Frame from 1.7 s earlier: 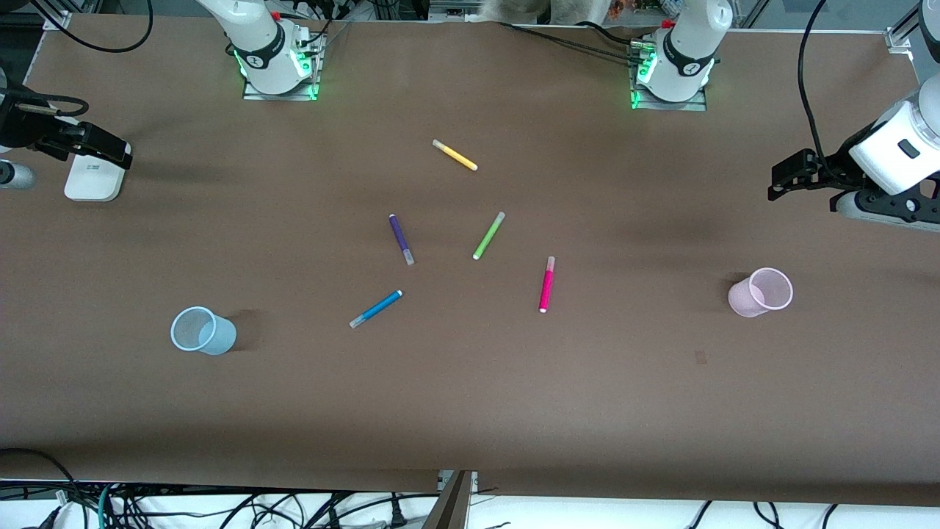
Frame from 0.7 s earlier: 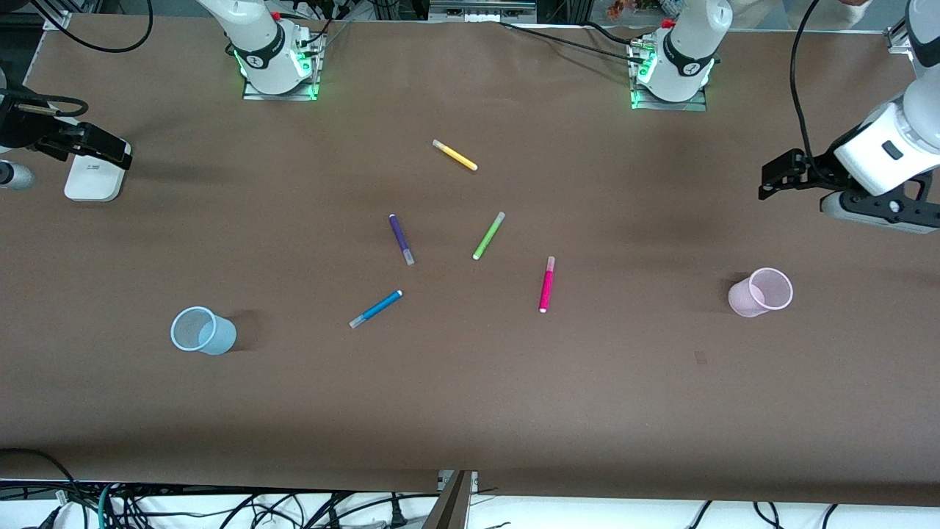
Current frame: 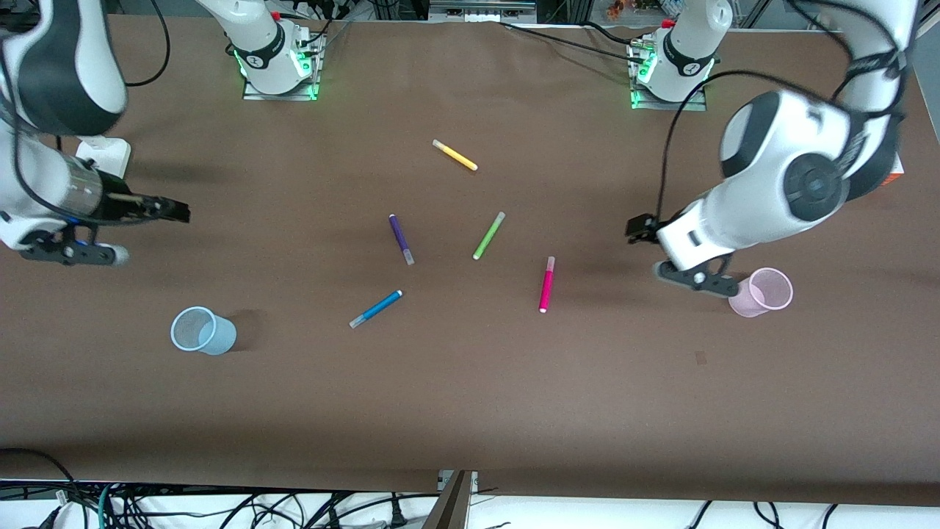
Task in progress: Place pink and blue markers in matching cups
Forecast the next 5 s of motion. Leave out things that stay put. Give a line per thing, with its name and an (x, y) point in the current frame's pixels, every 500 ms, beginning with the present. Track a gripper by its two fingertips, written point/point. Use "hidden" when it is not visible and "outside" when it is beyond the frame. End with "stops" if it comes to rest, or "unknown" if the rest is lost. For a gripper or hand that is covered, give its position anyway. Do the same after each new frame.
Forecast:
blue marker: (376, 309) (376, 309) (376, 309) (376, 309) (376, 309) (376, 309) (363, 311) (328, 313) (249, 316) (201, 321) (189, 335)
pink marker: (546, 284) (546, 284) (546, 284) (546, 284) (551, 287) (583, 285) hidden hidden hidden hidden hidden
robot's left gripper: (632, 238)/(677, 251) (557, 256)/(597, 266) (537, 266)/(574, 274) (532, 265)/(565, 270) (544, 269)/(555, 271) (568, 271)/(575, 272) (676, 238)/(684, 241) (806, 237)/(814, 242) (823, 250)/(830, 256) (807, 261)/(813, 267) (779, 262)/(801, 282)
robot's right gripper: (136, 214)/(186, 219) (225, 264)/(266, 282) (315, 287)/(342, 316) (348, 296)/(372, 325) (359, 299)/(383, 327) (366, 302)/(384, 322) (371, 313)/(376, 318) (324, 316)/(330, 319) (240, 313)/(249, 313) (177, 317)/(185, 312) (176, 318)/(185, 314)

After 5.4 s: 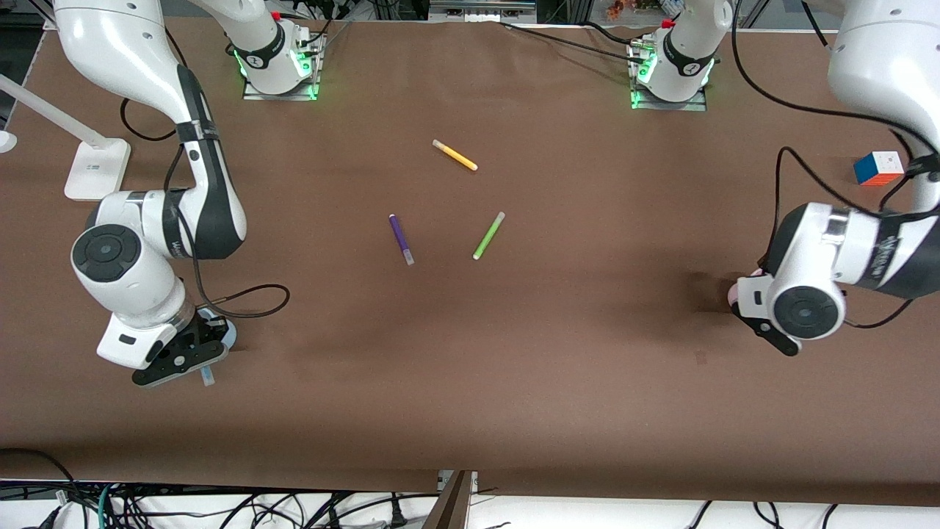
blue marker: (200, 357) (205, 366) (203, 348) (198, 339) (195, 336) (192, 333) (191, 332) (193, 332) (195, 332) stops
robot's left gripper: (778, 266)/(819, 296) (745, 262)/(796, 281) (743, 231)/(800, 244) (763, 202)/(821, 211) stops
robot's right gripper: (195, 359)/(204, 356) (201, 376)/(210, 372) (205, 357)/(213, 352) (201, 347)/(208, 341) (200, 343)/(206, 337) (202, 339)/(207, 332) (203, 341)/(209, 334) (200, 340)/(206, 333) (190, 347)/(207, 329) (165, 364)/(201, 328) (170, 368)/(207, 337)

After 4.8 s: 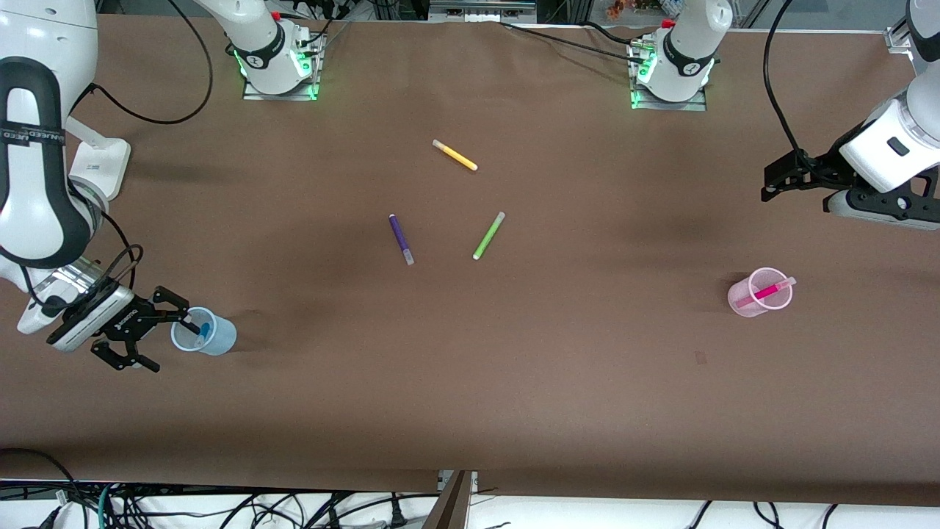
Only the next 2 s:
robot's right gripper: (161, 368)/(198, 334) (180, 359)/(220, 334) (185, 306)/(227, 298) (165, 233)/(210, 239) (86, 169)/(139, 180)

